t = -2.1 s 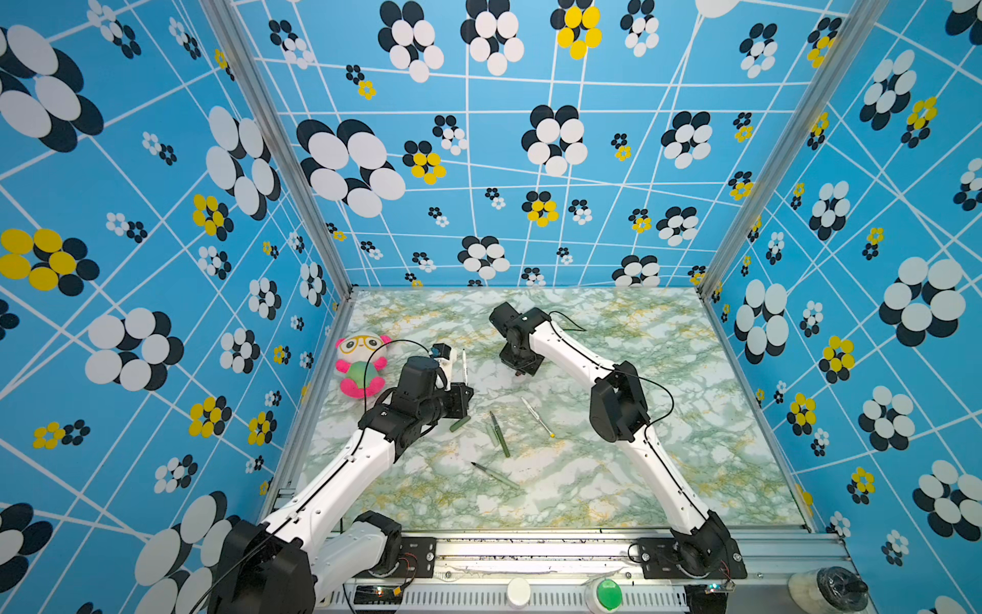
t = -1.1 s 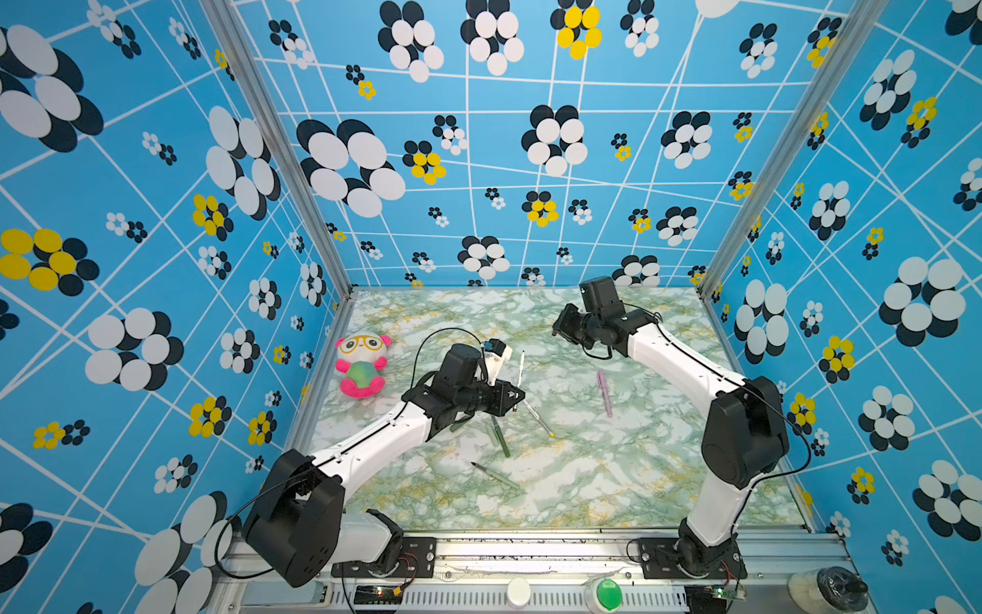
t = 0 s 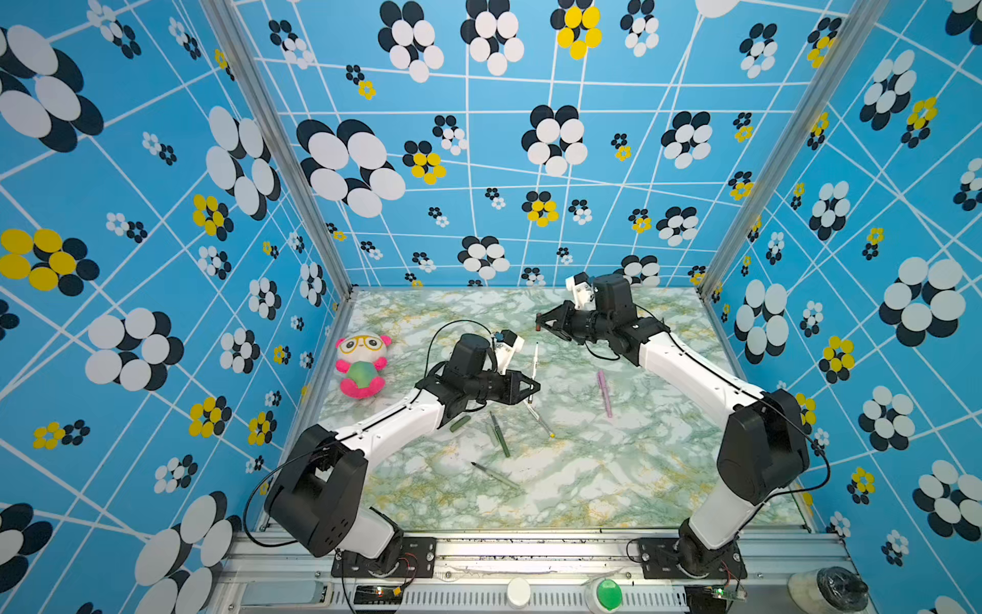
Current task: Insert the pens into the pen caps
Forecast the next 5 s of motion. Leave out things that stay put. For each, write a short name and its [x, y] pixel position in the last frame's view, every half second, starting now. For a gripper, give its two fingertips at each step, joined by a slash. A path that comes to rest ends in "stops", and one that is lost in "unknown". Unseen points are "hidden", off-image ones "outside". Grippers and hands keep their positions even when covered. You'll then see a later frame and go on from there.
white pen with dark end: [534, 373] [531, 370] [529, 368] [528, 367] [528, 365] [528, 365] [528, 365] [527, 365] [527, 365] [526, 364] [527, 354]
robot's left gripper: [537, 387]/[539, 387] [535, 384]/[538, 384] [533, 381]/[536, 381] [532, 379]/[535, 379] [532, 378]/[535, 379] [532, 379]/[535, 379] [532, 379]/[535, 380] [532, 380]/[535, 380] [531, 379]/[534, 379] [531, 378]/[533, 378] [531, 367]/[534, 367]

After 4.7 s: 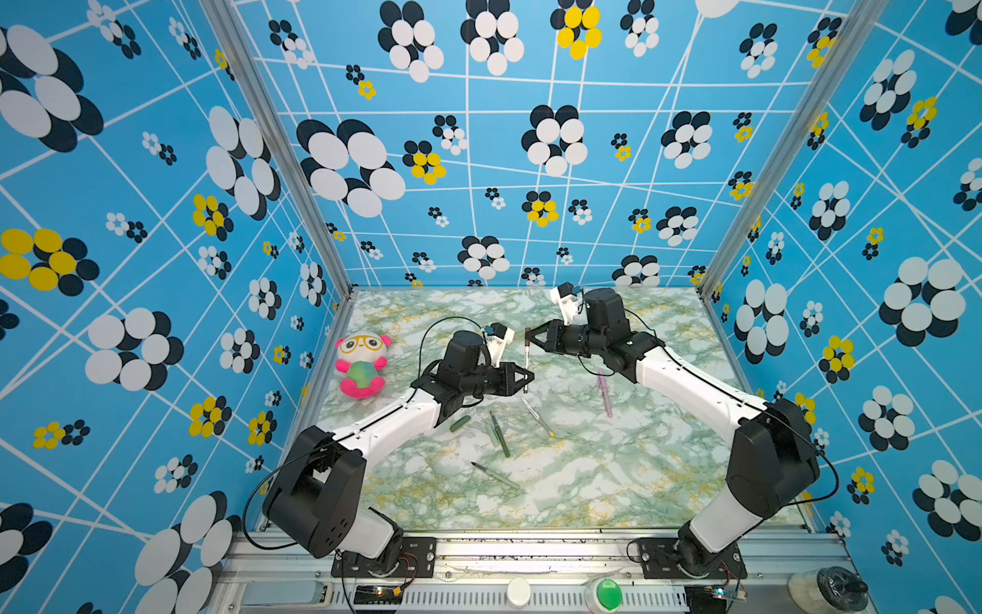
white pen with dark end: [526, 362] [528, 348] [532, 339] [523, 309] [506, 280] [524, 311] [542, 341] [545, 344] [546, 338] [558, 338] [572, 359]
brown pen cap: [528, 336] [528, 322] [533, 312] [523, 282] [502, 255] [523, 286] [544, 315] [548, 316] [547, 311] [560, 311] [574, 335]
robot's left gripper: [530, 375]/[533, 376] [531, 358]/[534, 358] [536, 345]/[539, 345] [530, 319]/[533, 319] [515, 278]/[518, 279] [539, 343]/[542, 344] [547, 354]/[550, 356] [550, 356]/[553, 357] [551, 351]/[554, 352] [547, 353]/[557, 355] [532, 374]/[548, 381]
robot's right gripper: [526, 336]/[528, 336] [526, 323]/[528, 323] [530, 314]/[532, 314] [530, 325]/[531, 325] [529, 366]/[530, 367] [547, 324]/[556, 323] [540, 329]/[549, 329] [540, 330]/[543, 330] [538, 336]/[541, 336] [546, 333]/[548, 333] [569, 357]/[571, 357]

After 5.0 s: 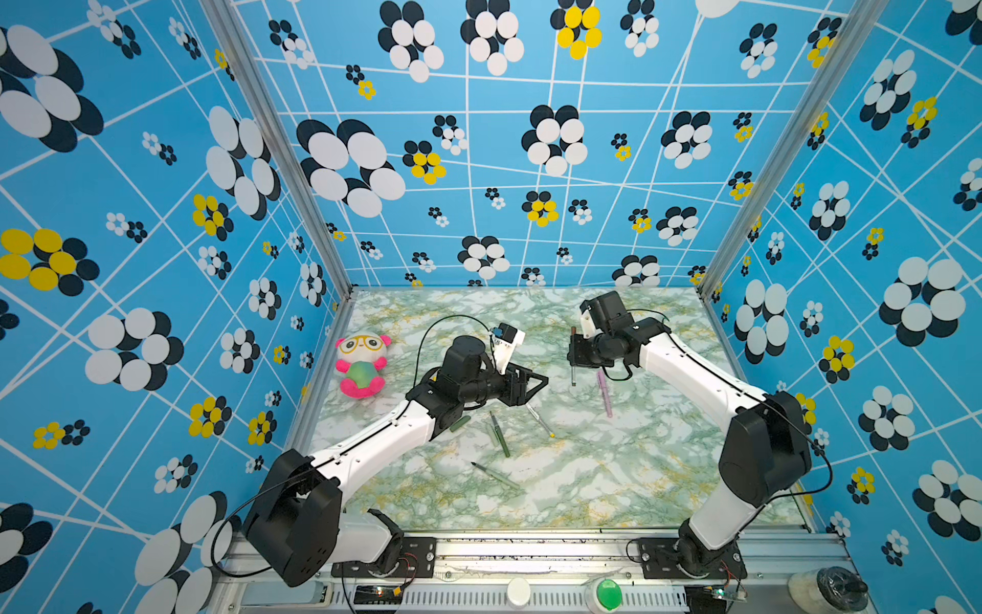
white pen with dark end: [572, 359] [582, 385] [585, 390] [589, 395] stops
brown pen cap: [574, 335] [578, 364] hidden hidden hidden hidden hidden hidden [585, 378] [585, 378] hidden
robot's left gripper: [532, 374]/[548, 381] [532, 373]/[547, 381] [532, 374]/[547, 381] [533, 377]/[547, 384] [533, 377]/[547, 384] [533, 377]/[547, 384] [533, 377]/[547, 385] [527, 371]/[546, 380] [471, 353]/[502, 358] [440, 371]/[470, 363] [440, 376]/[469, 365]
robot's right gripper: [569, 357]/[571, 357] [577, 384]/[580, 384] [584, 392]/[587, 392] [586, 395]/[589, 394] [586, 395]/[589, 395] [586, 396]/[590, 395] [585, 396]/[592, 395] [578, 380]/[592, 380] [538, 382]/[553, 376] [528, 411]/[542, 402] [534, 421]/[545, 415]

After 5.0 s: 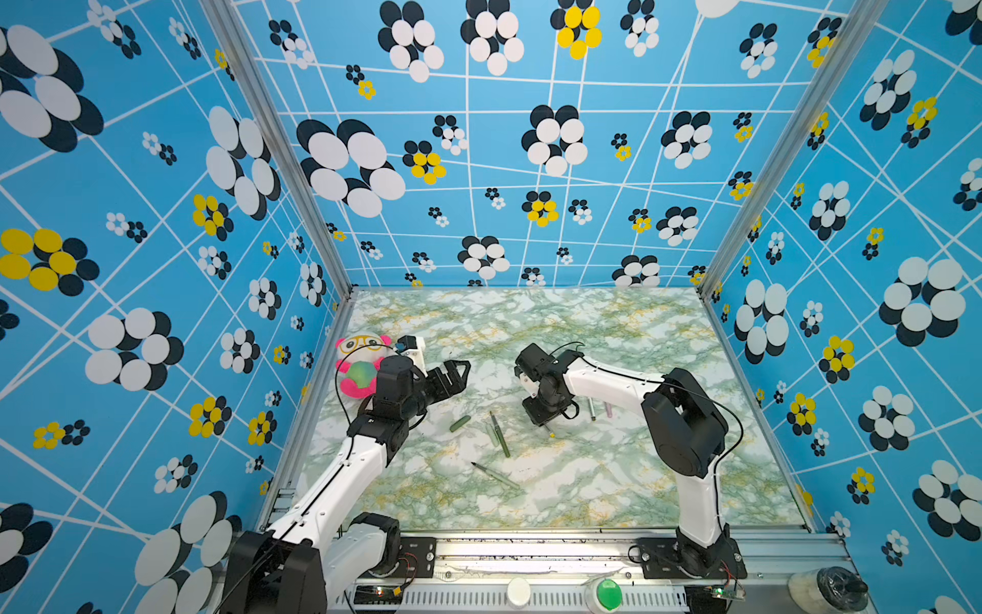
white pen with yellow end: [539, 419] [539, 419] [531, 394] [532, 335] [528, 330] [522, 330] [517, 333] [512, 336] [462, 349] [405, 370] [394, 377]
robot's left gripper: [440, 376]/[469, 365] [436, 385]/[464, 371] [446, 380]/[472, 370] [490, 358]/[509, 360] [506, 352]/[520, 356] [513, 352]/[524, 354] [518, 349]/[525, 350] [520, 349]/[522, 349] [465, 353]/[468, 352] [400, 379]/[405, 378] [399, 388]/[404, 387]
robot's right gripper: [534, 421]/[545, 415] [537, 417]/[541, 415] [526, 391]/[529, 390] [530, 333]/[532, 333] [526, 329]/[528, 329] [519, 329]/[521, 329] [516, 333]/[517, 333] [514, 335]/[516, 336] [502, 327]/[513, 328] [445, 366]/[462, 360] [438, 388]/[453, 381]

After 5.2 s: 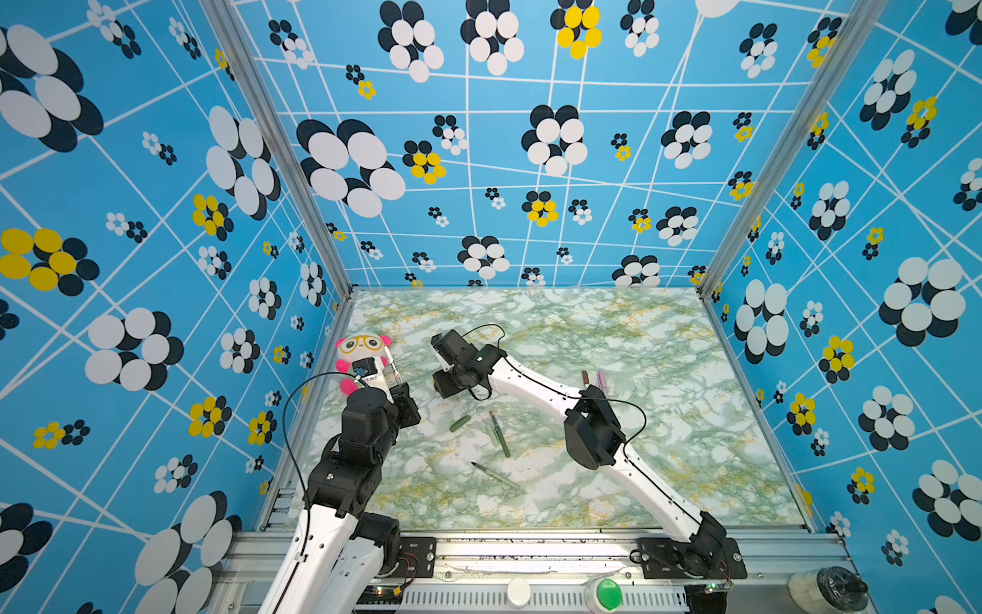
white pen with yellow end: [397, 376] [404, 376] [405, 376] [405, 376] [416, 373] [477, 373] [514, 378] [521, 376] stops
yellow pen cap: [436, 385] hidden hidden hidden hidden hidden [535, 330] [531, 330] [525, 330] stops
robot's left gripper: [402, 387]/[407, 386] [409, 388]/[413, 387] [410, 388]/[415, 387] [412, 389]/[416, 387] [421, 387]/[425, 386] [478, 387]/[482, 387] [519, 393]/[522, 393] stops
robot's right gripper: [436, 387]/[450, 381] [429, 385]/[440, 380] [436, 380]/[439, 378] [439, 384]/[442, 382] [459, 369]/[462, 368] [523, 349]/[525, 349] [535, 333]/[538, 333] [527, 327]/[529, 328] [523, 331]/[525, 332] stops

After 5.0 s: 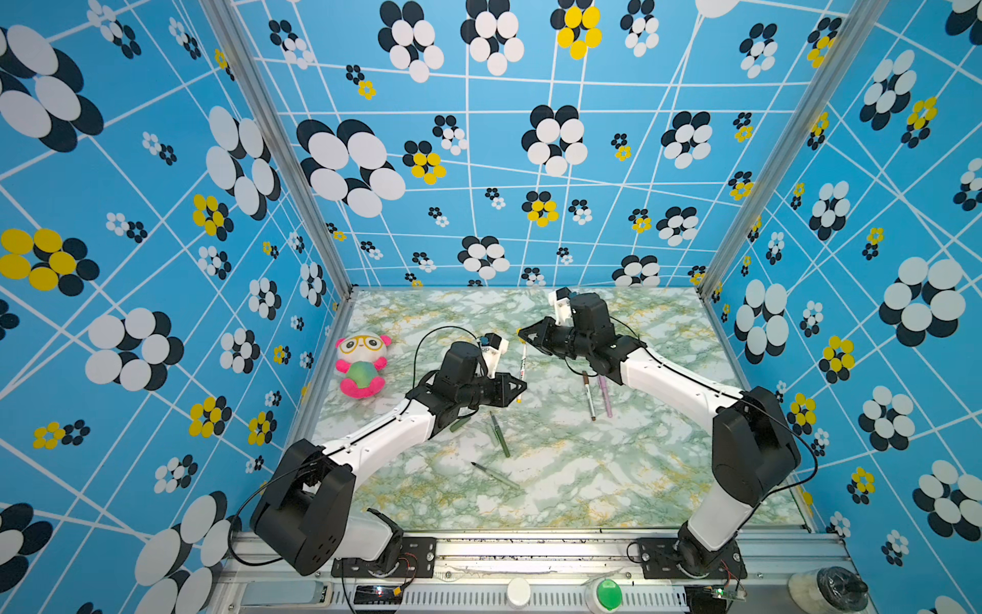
white pen with yellow end: [522, 373] [522, 373] [522, 373] [520, 371] [520, 365] [519, 361] [518, 357] [517, 353] [516, 345] [520, 354] [523, 364]
robot's left gripper: [523, 386]/[526, 386] [523, 386]/[526, 386] [523, 385]/[526, 385] [522, 382]/[525, 382] [522, 378]/[525, 378] [522, 373]/[525, 373] [521, 368]/[524, 369] [520, 364]/[523, 364] [519, 356]/[522, 357] [520, 370]/[523, 372] [522, 381]/[525, 384]
robot's right gripper: [520, 333]/[522, 334] [521, 335]/[523, 336] [521, 333]/[523, 334] [519, 333]/[521, 335] [517, 328]/[519, 329] [517, 326]/[518, 327] [516, 323]/[518, 323] [516, 322]/[518, 322] [517, 328]/[523, 329] [534, 323]/[548, 320] [530, 329]/[540, 327]

